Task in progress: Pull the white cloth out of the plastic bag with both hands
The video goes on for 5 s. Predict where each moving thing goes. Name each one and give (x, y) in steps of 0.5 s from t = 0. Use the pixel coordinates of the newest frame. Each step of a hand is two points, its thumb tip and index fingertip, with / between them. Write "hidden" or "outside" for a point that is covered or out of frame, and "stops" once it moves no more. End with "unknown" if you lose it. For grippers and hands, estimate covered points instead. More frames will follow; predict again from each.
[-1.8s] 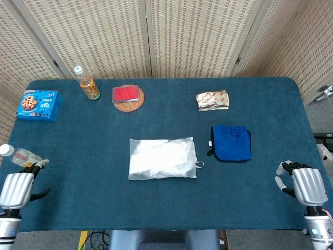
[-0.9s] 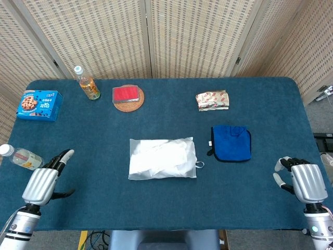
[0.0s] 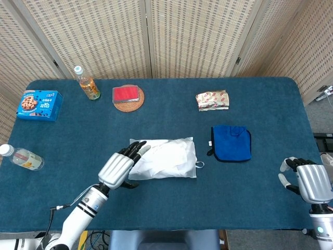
translucent plastic bag: (162, 159) (162, 159) (162, 159) (162, 159) (162, 158) (162, 158) (163, 158) (162, 157) (163, 159) (166, 163) (170, 164)
white cloth: (163, 159) (163, 159) (163, 159) (163, 159) (163, 158) (164, 158) (165, 158) (166, 157) (168, 158) (171, 162) (175, 163)
left robot hand: (138, 185)/(149, 147) (148, 186)/(161, 149) (152, 184)/(166, 149) (153, 180)/(165, 147) (150, 179)/(162, 146) (149, 176)/(160, 144) (150, 172)/(158, 148) (151, 171)/(158, 148) (150, 173)/(158, 151) (151, 178)/(160, 154) (154, 180)/(164, 156)
right robot hand: (279, 175)/(281, 170) (276, 175)/(278, 171) (277, 177)/(279, 172) (276, 178)/(278, 174) (276, 179)/(278, 174) (273, 179)/(275, 174) (272, 179)/(274, 174) (268, 175)/(270, 170) (257, 169)/(257, 155) (232, 162)/(231, 143) (212, 162)/(208, 140)

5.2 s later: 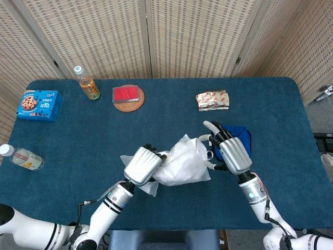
translucent plastic bag: (171, 165) (171, 165) (168, 164) (168, 164) (169, 163) (170, 163) (170, 162) (175, 159) (176, 158) (177, 157) (178, 156)
white cloth: (176, 164) (176, 163) (173, 162) (173, 162) (174, 162) (174, 162) (174, 161) (176, 158) (178, 157) (180, 155) (181, 154)
left robot hand: (155, 180)/(165, 157) (154, 180)/(165, 156) (152, 178)/(161, 154) (153, 178)/(161, 154) (154, 179)/(162, 154) (155, 179)/(162, 154) (153, 180)/(159, 154) (150, 179)/(157, 152) (145, 182)/(155, 156) (146, 184)/(155, 164) (149, 189)/(160, 173)
right robot hand: (205, 162)/(200, 139) (204, 167)/(198, 142) (202, 170)/(194, 146) (200, 171)/(193, 145) (198, 171)/(191, 142) (196, 169)/(188, 135) (196, 165)/(187, 133) (195, 160)/(186, 132) (197, 157)/(187, 132) (199, 154)/(189, 130) (201, 151)/(193, 128)

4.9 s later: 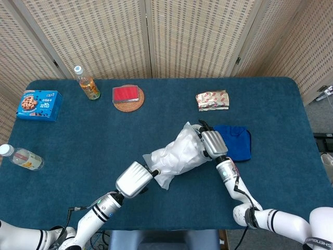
left robot hand: (148, 188)/(158, 171) (155, 192)/(166, 180) (168, 188)/(172, 182) (170, 187)/(175, 181) (173, 186)/(178, 181) (174, 185)/(177, 180) (172, 184)/(175, 179) (171, 184)/(173, 178) (170, 184)/(172, 179) stops

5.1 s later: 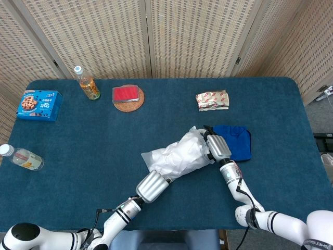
translucent plastic bag: (178, 155) (179, 157) (176, 158) (168, 154) (159, 152) (149, 151) (144, 151) stops
white cloth: (182, 155) (183, 156) (185, 156) (190, 150) (202, 142) (212, 138) (214, 141) (214, 144) (215, 147) stops
left robot hand: (168, 185)/(170, 180) (164, 186)/(167, 180) (155, 184)/(159, 178) (142, 178)/(147, 171) (131, 173)/(136, 166) (121, 171)/(126, 163) (115, 172)/(120, 162) (114, 173)/(119, 156) (109, 170)/(117, 147) (90, 163)/(91, 143) (62, 170)/(62, 150)
right robot hand: (205, 153)/(197, 132) (207, 153)/(199, 131) (211, 151)/(206, 128) (218, 143)/(216, 118) (228, 135)/(227, 109) (235, 131)/(236, 104) (237, 131)/(237, 103) (230, 135)/(232, 108) (228, 138)/(232, 108) (238, 152)/(237, 117) (249, 171)/(248, 136)

